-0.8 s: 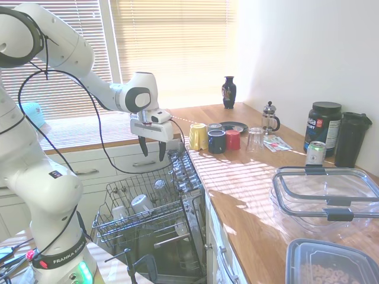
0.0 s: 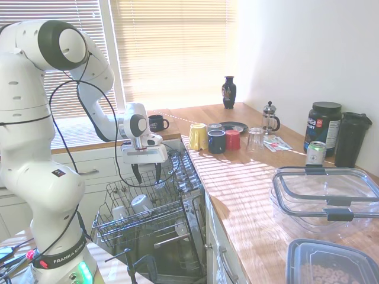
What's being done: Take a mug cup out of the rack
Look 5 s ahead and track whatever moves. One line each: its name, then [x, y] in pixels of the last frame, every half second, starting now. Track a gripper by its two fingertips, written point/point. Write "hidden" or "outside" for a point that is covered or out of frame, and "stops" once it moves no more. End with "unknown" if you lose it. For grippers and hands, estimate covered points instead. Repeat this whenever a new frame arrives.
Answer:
white mug: [142, 205] [142, 205] [142, 205] [142, 205] [142, 205] [142, 206] [143, 206] [143, 207] [143, 205] [136, 193] [148, 174]
gripper: [158, 182]/[142, 183] [150, 195]/[133, 199] [149, 199]/[132, 204] [149, 207]/[133, 212] [154, 212]/[139, 217] [155, 211]/[140, 217] [154, 212]/[146, 215] [152, 213]/[149, 214] [151, 211]/[148, 212] [141, 199]/[140, 200] [140, 182]/[140, 182]

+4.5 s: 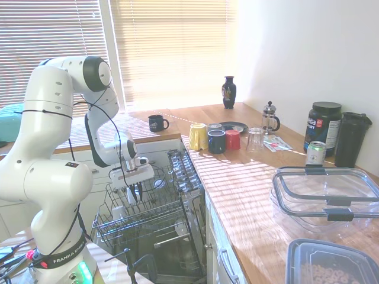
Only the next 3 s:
white mug: [136, 193] [148, 174] [160, 155] [173, 141] [190, 145] [204, 150] [211, 151]
gripper: [141, 199]/[140, 200] [140, 182]/[140, 182] [152, 158]/[151, 158] [175, 147]/[175, 147] [193, 154]/[192, 154] [206, 161]/[205, 161] [213, 161]/[213, 161]

